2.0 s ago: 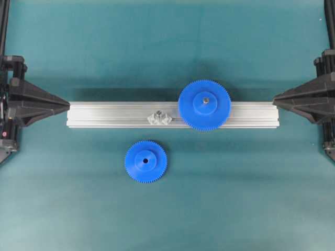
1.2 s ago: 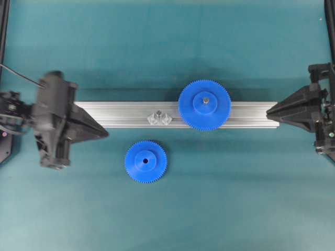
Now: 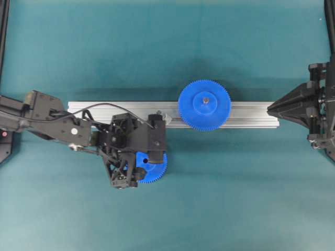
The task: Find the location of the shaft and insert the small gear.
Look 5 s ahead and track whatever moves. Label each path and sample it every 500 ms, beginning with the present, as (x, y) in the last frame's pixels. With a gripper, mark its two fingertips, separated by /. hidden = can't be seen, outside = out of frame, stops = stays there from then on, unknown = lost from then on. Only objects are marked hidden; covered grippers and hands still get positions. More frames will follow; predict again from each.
small blue gear: (146, 162) (146, 162) (146, 162) (144, 160) (148, 134) (155, 123) (160, 116) (164, 116) (163, 115) (161, 113) (160, 113)
robot's left gripper: (153, 145)/(153, 177) (154, 146)/(154, 178) (152, 151)/(151, 176) (155, 150)/(153, 174) (155, 119)/(154, 145) (165, 100)/(164, 127) (169, 101)/(168, 127) (164, 98)/(162, 123) (154, 93)/(153, 117) (161, 91)/(160, 116) (162, 87)/(160, 120)
robot's right gripper: (270, 110)/(270, 104) (272, 109)/(273, 103) (275, 109)/(275, 102) (275, 106)/(275, 100) stops

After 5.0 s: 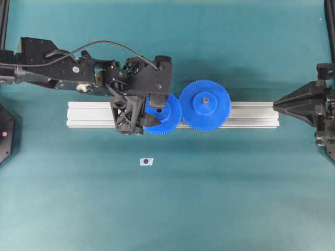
robot's left gripper: (162, 88)/(160, 119) (171, 88)/(168, 121) (166, 89)/(165, 126) (145, 89)/(144, 127) (133, 91)/(132, 129) (132, 91)/(131, 128) (127, 90)/(127, 128) stops
robot's right gripper: (276, 106)/(277, 100) (276, 105)/(277, 99) (277, 105)/(277, 99) (281, 105)/(281, 99) (281, 105)/(282, 98) (282, 102)/(283, 96) stops

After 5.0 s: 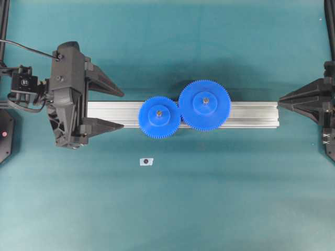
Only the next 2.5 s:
robot's left gripper: (127, 90)/(127, 128) (127, 91)/(126, 129) (127, 92)/(127, 129) (124, 97)/(124, 133) (123, 98)/(122, 134) (121, 99)/(121, 134)

